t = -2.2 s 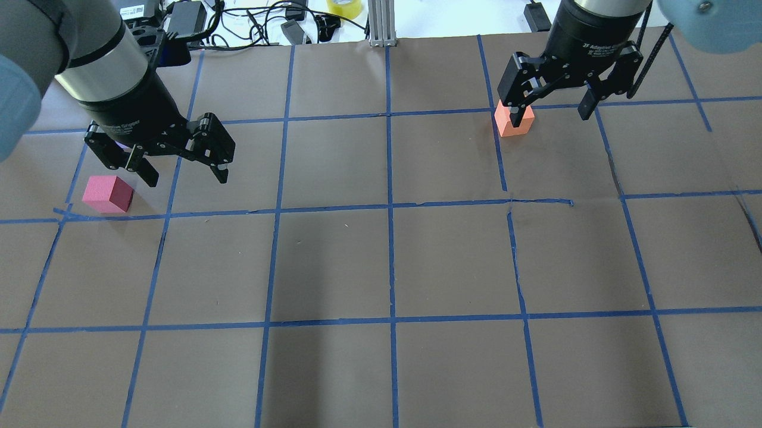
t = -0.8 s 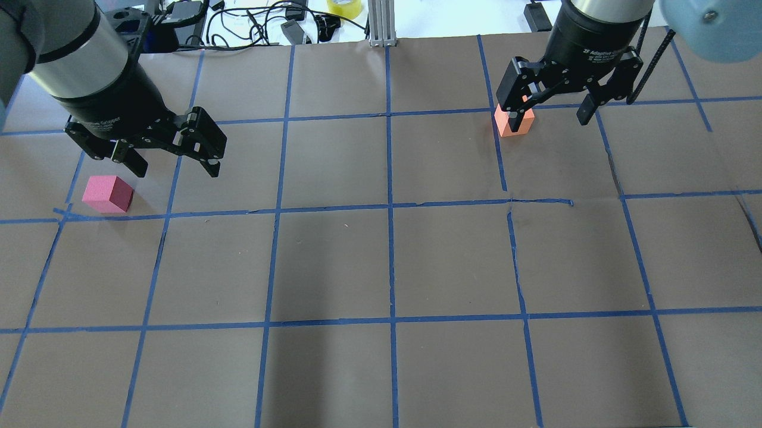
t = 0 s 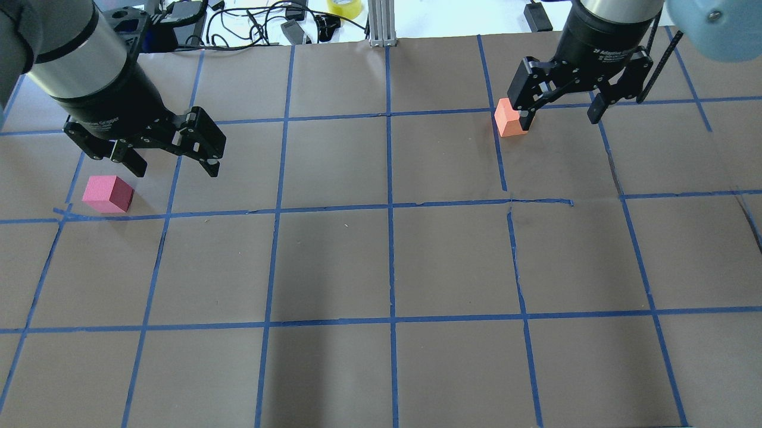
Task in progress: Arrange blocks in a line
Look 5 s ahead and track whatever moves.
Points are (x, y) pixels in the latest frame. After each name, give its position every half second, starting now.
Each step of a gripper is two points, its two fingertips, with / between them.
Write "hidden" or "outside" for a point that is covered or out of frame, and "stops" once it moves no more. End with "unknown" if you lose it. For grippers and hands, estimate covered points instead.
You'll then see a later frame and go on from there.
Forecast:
orange block: (514, 117) (514, 117) (514, 117) (514, 117) (514, 117) (514, 117) (510, 115) (488, 111) (465, 106) (417, 119) (388, 122)
robot's right gripper: (529, 124)/(591, 119) (544, 125)/(604, 123) (527, 109)/(578, 105) (510, 100)/(552, 92) (503, 106)/(541, 97) (500, 108)/(537, 100) (500, 105)/(533, 98) (500, 97)/(522, 92) (453, 94)/(477, 92) (406, 105)/(427, 103) (380, 110)/(400, 106)

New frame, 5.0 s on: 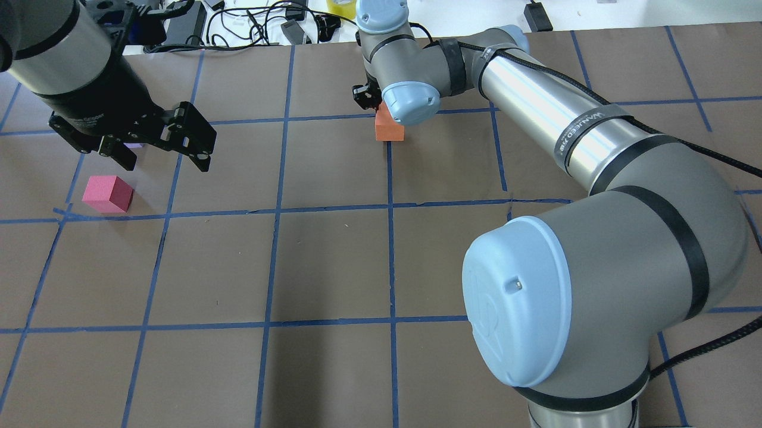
orange block: (389, 122) (381, 123) (377, 124) (375, 125) stops
robot's left gripper: (138, 167)/(205, 167) (138, 169)/(205, 169) (138, 169)/(205, 170) (136, 166)/(201, 172) (137, 168)/(203, 171) (137, 172)/(204, 172) (141, 179)/(207, 180) (147, 170)/(211, 171) (161, 168)/(222, 169) (198, 160)/(252, 160) (275, 150)/(319, 147)
robot's right gripper: (381, 109)/(402, 106) (371, 110)/(392, 107) (368, 114)/(388, 111) (367, 114)/(387, 111) (366, 113)/(386, 110) (364, 113)/(384, 110) (352, 105)/(390, 100) (372, 79)/(415, 76) (446, 40)/(499, 41) (475, 45)/(533, 47) (487, 85)/(546, 74)

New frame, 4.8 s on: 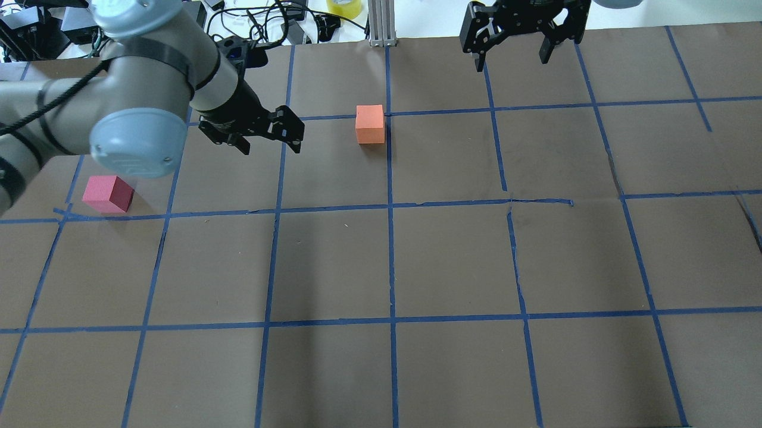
orange block: (370, 125) (370, 125) (370, 125) (370, 125) (370, 125) (372, 124) (353, 112) (328, 96) (302, 89) (176, 98) (120, 111)
robot's left gripper: (249, 151)/(296, 148) (308, 143)/(350, 141) (331, 147)/(371, 147) (344, 147)/(383, 147) (349, 145)/(387, 143) (358, 136)/(395, 132) (367, 127)/(389, 126) (324, 107)/(347, 105) (249, 102)/(270, 100) (159, 109)/(178, 109) (95, 125)/(113, 127)
robot's right gripper: (482, 66)/(541, 60) (495, 102)/(555, 91) (518, 108)/(578, 98) (521, 130)/(581, 122) (517, 134)/(578, 129) (520, 130)/(580, 123) (521, 128)/(582, 122) stops

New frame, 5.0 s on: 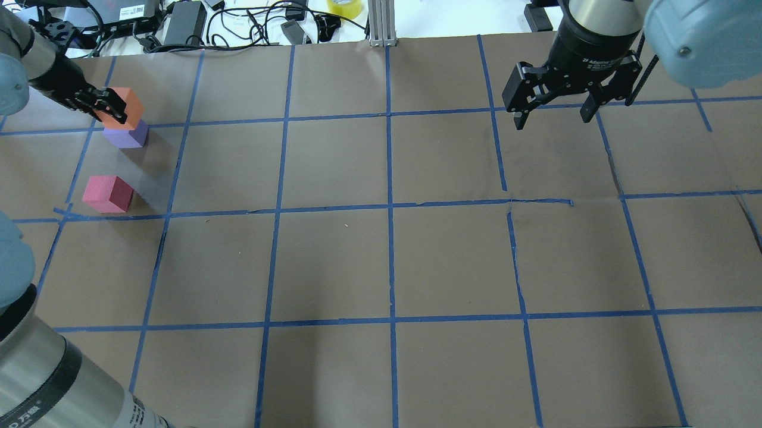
orange block: (121, 109) (110, 128) (109, 138) (99, 138) (101, 145) (110, 154) (114, 159) stops
robot's left gripper: (98, 123)/(116, 125) (91, 142)/(108, 144) (100, 154)/(116, 155) (86, 153)/(102, 155) (92, 161)/(108, 163) (100, 169)/(116, 170) (105, 175)/(121, 176) (107, 177)/(123, 178) (89, 162)/(122, 164) (78, 144)/(114, 148) (94, 132)/(140, 134)

